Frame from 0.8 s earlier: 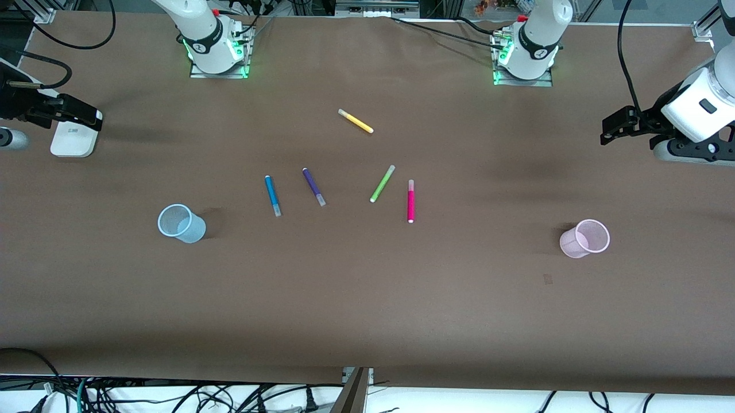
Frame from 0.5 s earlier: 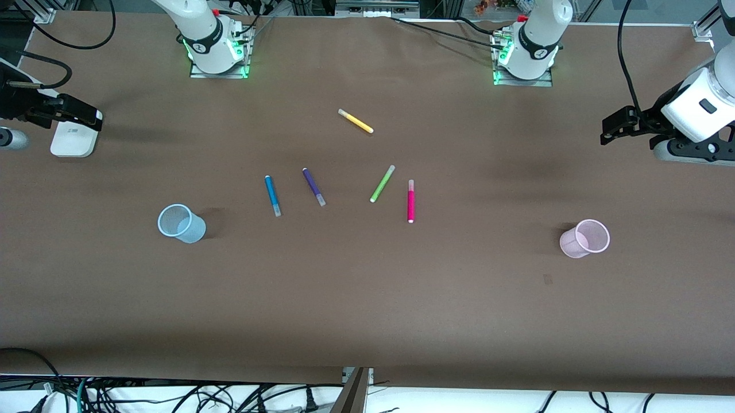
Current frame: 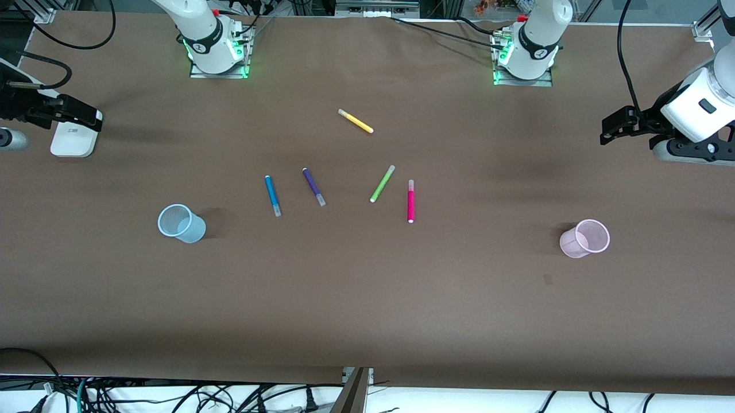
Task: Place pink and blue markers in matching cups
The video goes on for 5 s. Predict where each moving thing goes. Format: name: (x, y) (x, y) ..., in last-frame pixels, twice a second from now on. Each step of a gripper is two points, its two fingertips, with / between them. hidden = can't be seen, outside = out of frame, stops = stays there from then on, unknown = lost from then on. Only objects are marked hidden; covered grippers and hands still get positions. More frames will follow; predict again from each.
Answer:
blue marker: (272, 195) (272, 195) (272, 195) (272, 195) (272, 195) (272, 195) hidden hidden hidden (269, 202) (245, 210)
pink marker: (411, 201) (411, 201) (411, 201) (411, 201) (411, 201) (411, 201) (410, 202) (425, 203) (466, 207) (524, 215) hidden
robot's left gripper: (603, 140)/(648, 144) (598, 138)/(643, 142) (543, 160)/(581, 167) (472, 191)/(507, 196) (422, 201)/(453, 205) (397, 181)/(426, 186) (403, 185)/(420, 187) (413, 184)/(419, 185) (470, 186)/(476, 187) (544, 195)/(549, 199) (596, 199)/(601, 204)
robot's right gripper: (51, 125)/(97, 127) (57, 133)/(103, 135) (97, 149)/(141, 147) (170, 184)/(209, 178) (225, 200)/(259, 197) (254, 198)/(284, 196) (261, 204)/(290, 201) (263, 205)/(291, 202) (271, 207)/(282, 206) (271, 213)/(276, 211) (251, 219)/(257, 217)

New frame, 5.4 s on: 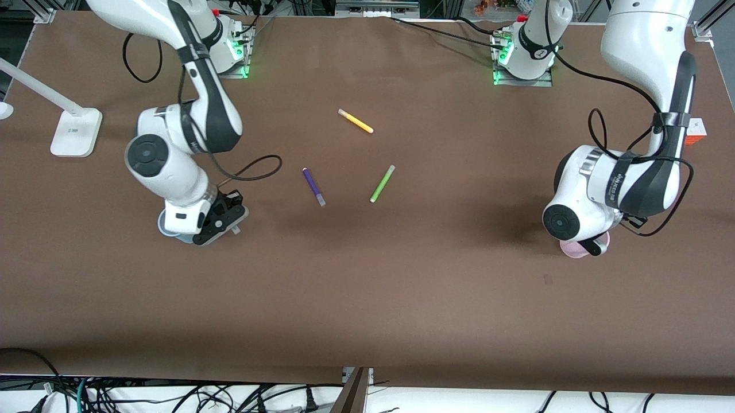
blue marker: (225, 217) (199, 208) (183, 204) (177, 206) (177, 213) (180, 221) stops
robot's left gripper: (630, 198)/(635, 202) (622, 208)/(627, 213) (619, 211)/(625, 215) (620, 210)/(626, 214) (610, 204)/(623, 214) (594, 205)/(625, 227) (560, 208)/(597, 225) (580, 191)/(625, 202) (612, 154)/(658, 161) (606, 151)/(651, 157) (604, 150)/(648, 157)
robot's right gripper: (226, 225)/(231, 221) (207, 213)/(210, 208) (185, 206)/(186, 199) (189, 208)/(189, 202) (185, 217)/(186, 211) (178, 230)/(182, 207) (155, 236)/(166, 202) (139, 221)/(159, 195) (154, 194)/(190, 186) (112, 143)/(154, 143) (61, 108)/(109, 109)

